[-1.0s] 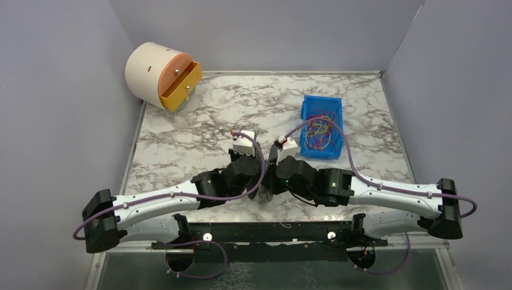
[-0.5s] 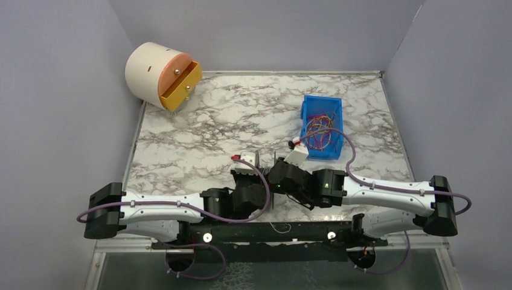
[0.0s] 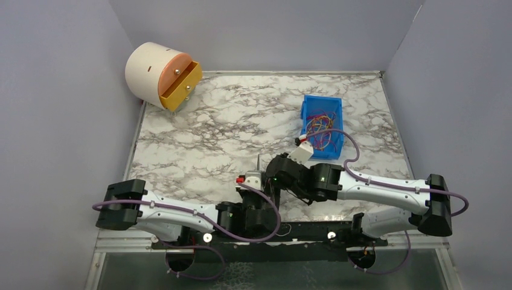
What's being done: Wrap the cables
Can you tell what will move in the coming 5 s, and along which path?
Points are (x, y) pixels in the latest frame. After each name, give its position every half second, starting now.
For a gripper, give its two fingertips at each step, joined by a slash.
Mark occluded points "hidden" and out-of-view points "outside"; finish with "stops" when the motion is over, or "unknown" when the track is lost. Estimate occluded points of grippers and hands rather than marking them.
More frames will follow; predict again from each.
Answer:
black cable spool: (268, 183) (271, 183) (272, 179) (265, 173) (255, 162) (251, 145) (249, 123) (238, 113) (242, 118) (244, 121) (241, 125)
robot's left gripper: (259, 174)/(259, 174) (263, 180)/(263, 180) (262, 187)/(262, 187) (253, 181)/(253, 181) (245, 175)/(245, 175) (242, 157)/(242, 157) (245, 126)/(245, 126) (240, 114)/(240, 114) (249, 117)/(249, 117) (255, 121)/(255, 121) (252, 127)/(253, 129)
robot's right gripper: (270, 171)/(270, 171) (269, 170)/(269, 170) (275, 150)/(278, 152) (289, 148)/(294, 152) (296, 148)/(303, 150) (295, 149)/(303, 151) (299, 150)/(306, 151) (302, 159)/(309, 159) (298, 168)/(305, 168) (295, 173)/(302, 173) (296, 175)/(303, 175)

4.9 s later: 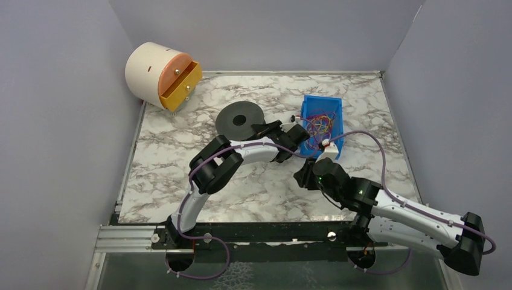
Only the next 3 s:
robot's left gripper: (253, 127)/(253, 127) (251, 132)/(256, 138) (252, 134)/(263, 144) (257, 127)/(274, 138) (248, 116)/(271, 126) (221, 124)/(245, 130) (205, 133)/(229, 138)
robot's right gripper: (295, 174)/(302, 174) (300, 178)/(309, 178) (305, 180)/(314, 181) (309, 174)/(319, 174) (297, 165)/(312, 162) (296, 150)/(315, 149) (296, 150)/(317, 148)

